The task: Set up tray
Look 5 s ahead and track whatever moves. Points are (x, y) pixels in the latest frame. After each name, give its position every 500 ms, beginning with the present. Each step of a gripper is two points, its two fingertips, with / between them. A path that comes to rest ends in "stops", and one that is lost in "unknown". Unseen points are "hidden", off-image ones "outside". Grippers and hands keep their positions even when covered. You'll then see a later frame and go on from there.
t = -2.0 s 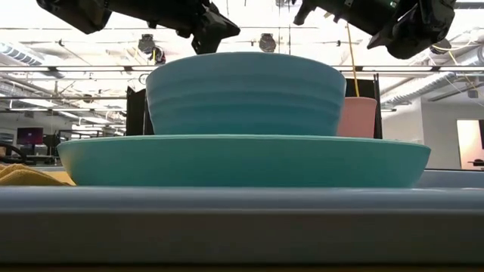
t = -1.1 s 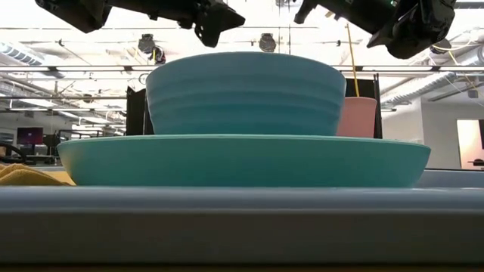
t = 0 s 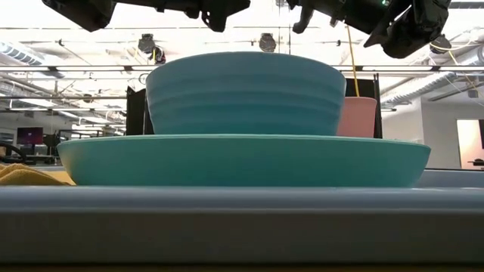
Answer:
fork with orange handle: hidden hidden (244, 1) (243, 1) (235, 2) (215, 2) (186, 2) (154, 2) (142, 3) (117, 32) (96, 37)
robot's left gripper: outside/(248, 3) (240, 0)/(248, 5) (243, 7)/(244, 7) (238, 13)/(238, 13) (227, 21)/(228, 21) (210, 9)/(211, 9) (182, 23)/(183, 23) (146, 21)/(146, 20) (118, 31)/(118, 30) (81, 62)/(80, 61) (39, 68)/(39, 67)
robot's right gripper: outside outside outside outside outside outside outside outside outside outside outside/(221, 3)

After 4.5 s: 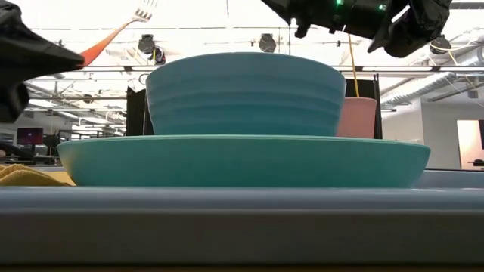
fork with orange handle: (117, 32) (96, 37) (74, 42) (119, 35) (151, 33) (153, 33) (152, 30) (151, 24) (141, 23) (93, 51) (49, 82)
robot's left gripper: (81, 62)/(80, 61) (39, 68)/(39, 67) (36, 71)/(36, 70) (98, 75)/(98, 74) (120, 64)/(120, 63) (120, 63)/(120, 62) (120, 63)/(120, 62) (85, 58)/(80, 42) outside outside outside
robot's right gripper: outside outside/(221, 3) outside outside/(205, 9) outside outside outside (195, 6)/(195, 6) (182, 14)/(182, 14) (139, 27)/(139, 27) (104, 53)/(104, 53)

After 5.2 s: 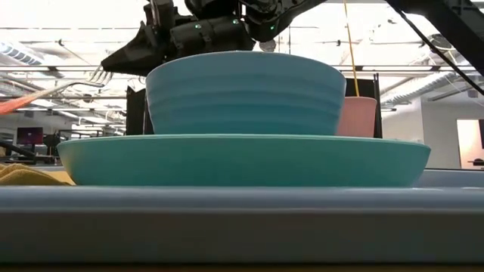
fork with orange handle: (44, 94) (42, 115) (34, 110) (28, 113) (23, 130) (23, 134) (24, 138) (25, 143) (25, 148) stops
robot's right gripper: (103, 63)/(103, 63) (98, 82)/(98, 82) (94, 81)/(94, 81) (88, 83)/(88, 83) (81, 102)/(81, 102) (82, 106)/(82, 106) (83, 106)/(83, 106) (82, 105)/(83, 107) (81, 103)/(84, 109) (74, 116)/(79, 123) (74, 117)/(79, 124)

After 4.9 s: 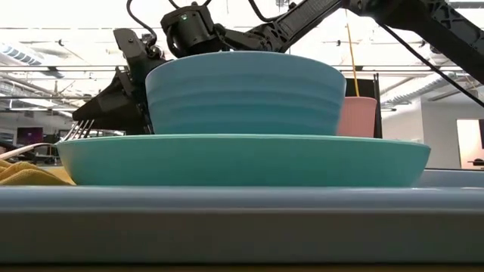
robot's left gripper: outside outside outside outside outside outside outside (81, 26)/(79, 16) (102, 37)/(104, 29) outside outside
robot's right gripper: (74, 117)/(79, 124) (75, 117)/(81, 125) (74, 114)/(83, 128) (72, 110)/(81, 123) (82, 24)/(88, 42) outside outside/(241, 4) outside/(244, 11) (248, 38)/(249, 50) (275, 85)/(279, 92) (291, 123)/(296, 128)

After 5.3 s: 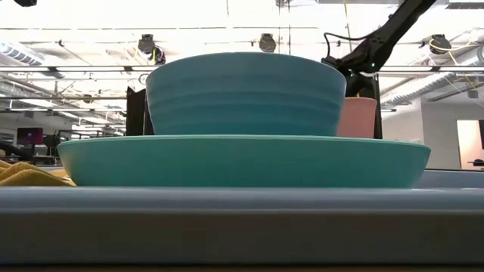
robot's right gripper: (295, 133)/(300, 139) (298, 155)/(302, 160) (296, 162)/(301, 167) (295, 164)/(300, 169) (292, 163)/(297, 168) (292, 166)/(297, 171) (289, 172)/(292, 175) (288, 171)/(288, 171) (274, 139)/(274, 139) (256, 83)/(256, 83) (233, 41)/(233, 41)

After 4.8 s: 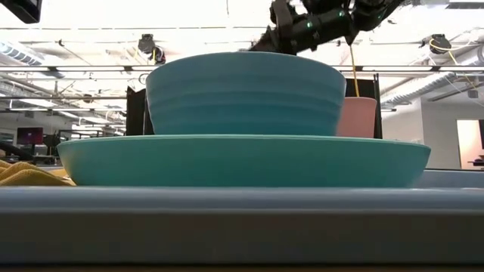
spoon with orange handle: (242, 76) (204, 59) (151, 56) (136, 47) (120, 14) (66, 58) (56, 81) (53, 101) (50, 121) (43, 138) (48, 147)
blue bowl: (246, 109) (238, 107) (220, 103) (221, 101) (255, 104) stops
robot's right gripper: (240, 58)/(240, 58) (222, 19)/(222, 19) (167, 7)/(167, 7) (152, 11)/(152, 11) outside (122, 27)/(122, 27) (92, 65)/(92, 65) (95, 74)/(95, 74) (98, 84)/(98, 84) (93, 109)/(93, 109) (106, 127)/(106, 128)

